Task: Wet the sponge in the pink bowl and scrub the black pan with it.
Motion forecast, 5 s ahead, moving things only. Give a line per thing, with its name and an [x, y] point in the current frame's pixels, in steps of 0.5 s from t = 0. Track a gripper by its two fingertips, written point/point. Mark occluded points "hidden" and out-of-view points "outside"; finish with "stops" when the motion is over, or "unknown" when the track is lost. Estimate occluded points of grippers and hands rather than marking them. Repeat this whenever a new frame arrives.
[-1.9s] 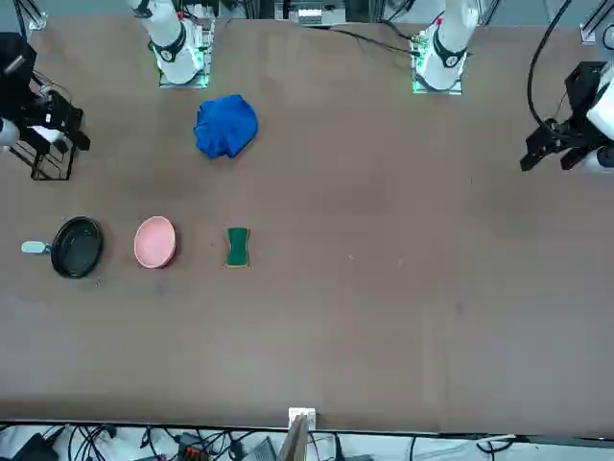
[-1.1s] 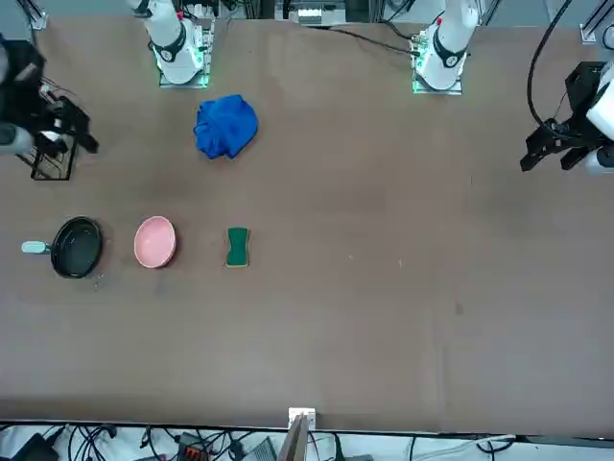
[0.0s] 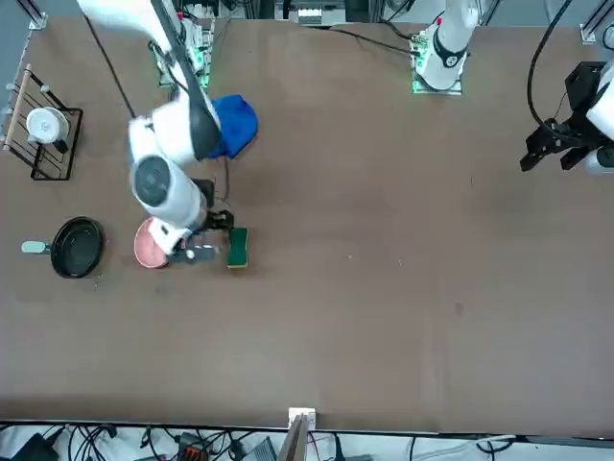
green and yellow sponge: [237, 247] [237, 247] [237, 247] [237, 247] [237, 248] [229, 248] [198, 250] [158, 250] [156, 238] stops
left gripper: [231, 229]/[204, 231] [250, 240]/[224, 242] [253, 244]/[227, 245] [250, 245]/[229, 245] [247, 246]/[232, 246] [239, 246]/[224, 246] [206, 246]/[192, 246] [165, 243]/[152, 244] [162, 233]/[149, 234] [159, 232]/[146, 233] [160, 237]/[147, 238]

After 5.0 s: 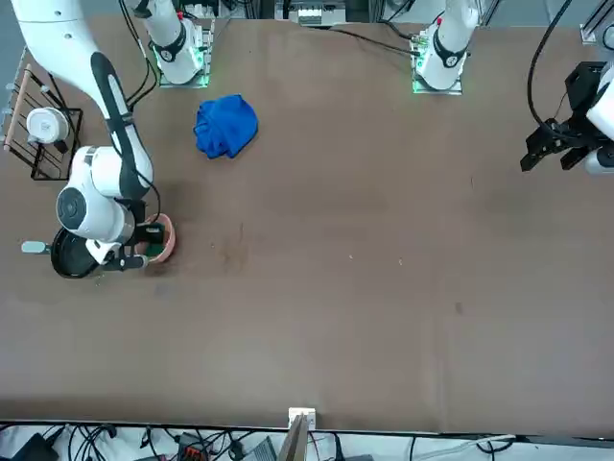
green and yellow sponge: [153, 240] [157, 242] [158, 242] [154, 240] [142, 234] [112, 232] [87, 238] [78, 248] [69, 257] [81, 251] [83, 240]
left gripper: [160, 237]/[147, 238] [164, 238]/[151, 239] [165, 239]/[151, 239] [160, 235]/[147, 236] [148, 230]/[135, 231] [118, 226]/[105, 229] [92, 232]/[80, 236] [82, 242]/[70, 246] [72, 252]/[60, 256] [84, 246]/[73, 251] [84, 235]/[73, 240]

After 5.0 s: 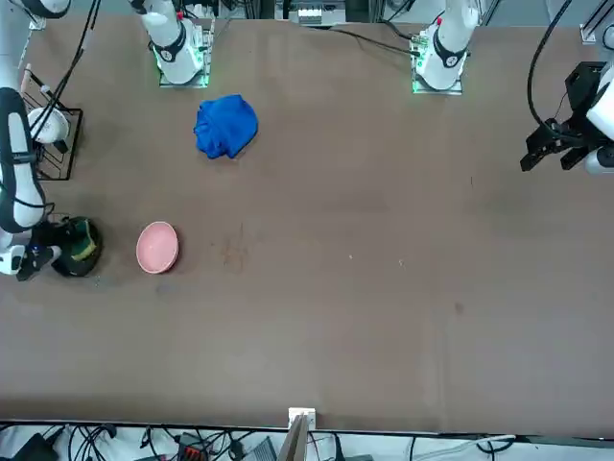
green and yellow sponge: [83, 240] [67, 249] [74, 249] [82, 249] [87, 250] [84, 253] [81, 255] [78, 255] [77, 250] [76, 245] [100, 239]
left gripper: [84, 235]/[73, 240] [70, 243]/[59, 248] [79, 244]/[67, 249] [87, 245]/[75, 250] [93, 246]/[81, 251] [90, 248]/[78, 253] [87, 249]/[74, 254] [84, 249]/[71, 254] [82, 244]/[70, 249] [79, 239]/[68, 244] [104, 233]/[92, 238]

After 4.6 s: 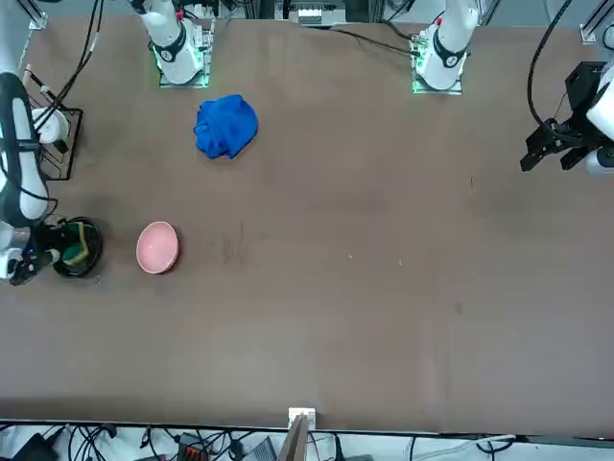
green and yellow sponge: [76, 244] [108, 238] [139, 231] [177, 227] [227, 233] [237, 237] stops
left gripper: [79, 238]/[67, 243] [112, 232]/[100, 237] [145, 226]/[132, 230] [183, 222]/[170, 226] [235, 228]/[221, 231] [246, 233]/[232, 235] [248, 234]/[231, 234] [252, 234]/[227, 235] [215, 222]/[184, 224] [165, 206]/[129, 208] [116, 187]/[78, 193]

